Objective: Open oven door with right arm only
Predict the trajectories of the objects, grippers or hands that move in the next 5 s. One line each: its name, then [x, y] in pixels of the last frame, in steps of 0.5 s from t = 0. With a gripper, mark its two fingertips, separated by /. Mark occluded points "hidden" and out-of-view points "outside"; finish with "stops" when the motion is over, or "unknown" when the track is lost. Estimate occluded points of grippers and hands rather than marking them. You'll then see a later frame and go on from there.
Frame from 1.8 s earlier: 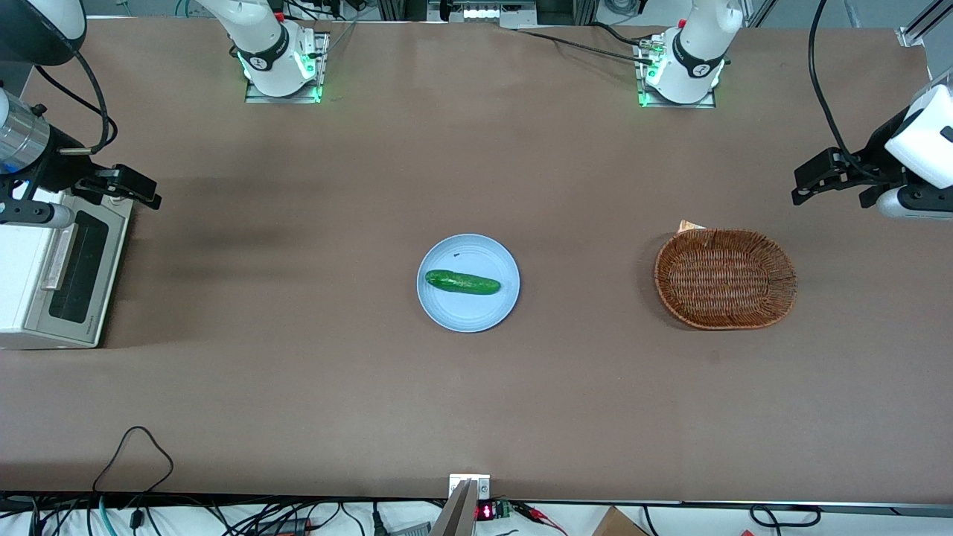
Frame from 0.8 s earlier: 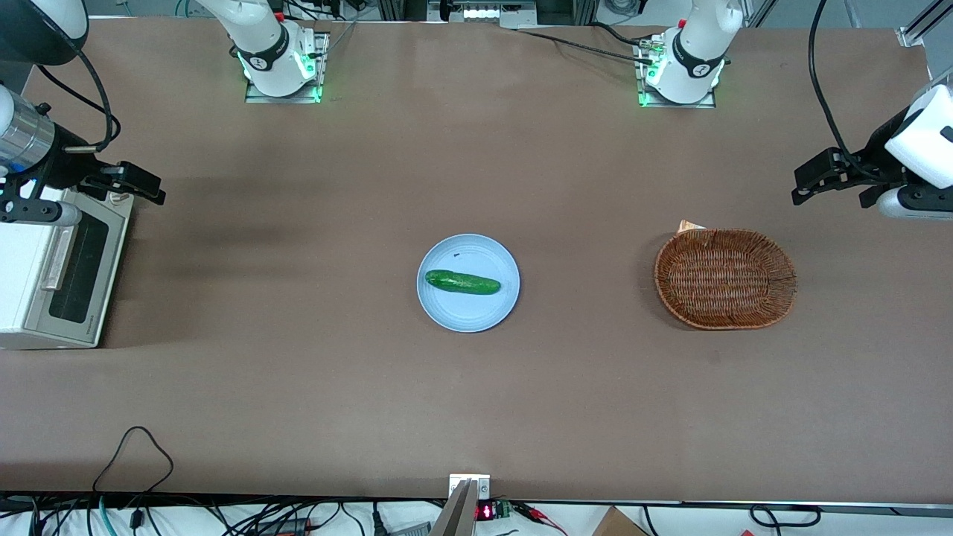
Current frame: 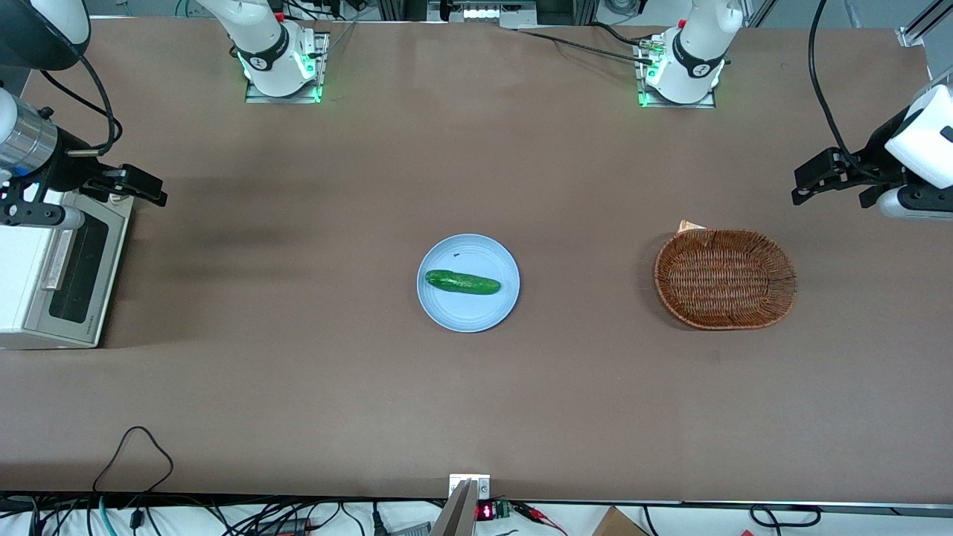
left gripper: [164, 204]/[165, 195] [151, 202]/[152, 193] [136, 200]/[138, 192] [115, 204]/[118, 196] [83, 234]/[86, 224] [64, 251]/[68, 244] [56, 257]/[63, 254] [55, 258]/[63, 256] [56, 258]/[64, 256] [66, 258]/[73, 256] [87, 258]/[94, 255]

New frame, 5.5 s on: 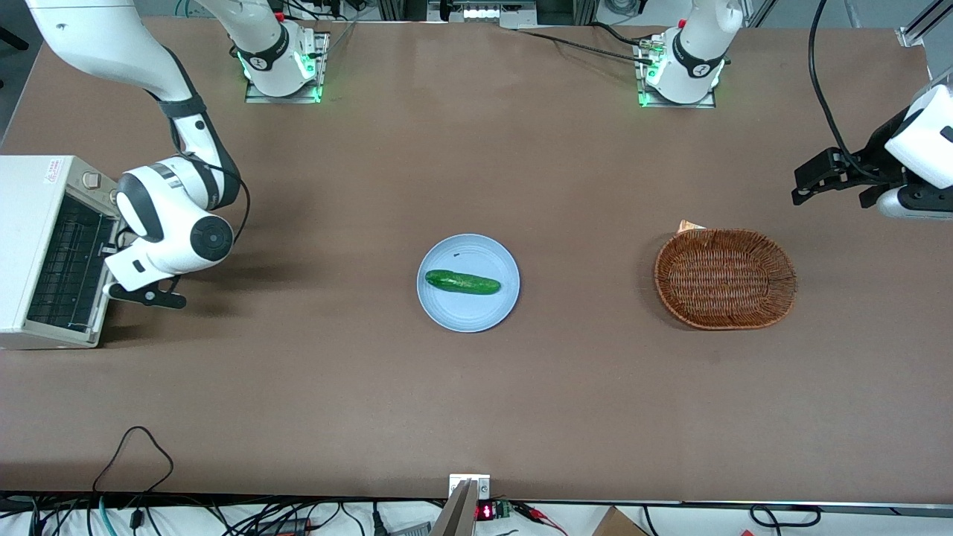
toaster oven door: [109, 271] [116, 272] [125, 275] [130, 277] [136, 280] stops
left gripper: [107, 258]/[113, 255] [122, 259]/[128, 255] [138, 262]/[142, 256] [150, 267]/[153, 259] [166, 269]/[167, 260] [169, 270]/[171, 261] [172, 270]/[174, 263] [178, 274]/[181, 265] [200, 275]/[203, 266] [220, 259]/[223, 250] [185, 231]/[187, 221]

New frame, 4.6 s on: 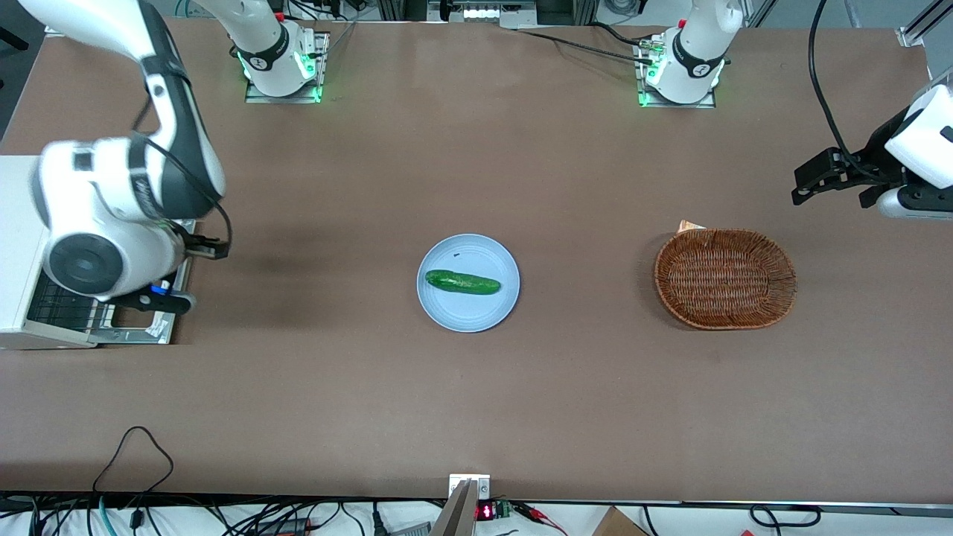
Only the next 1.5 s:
left gripper: [223, 255]/[226, 246] [173, 223]/[175, 213] [194, 222]/[194, 210] [193, 210]/[194, 200]

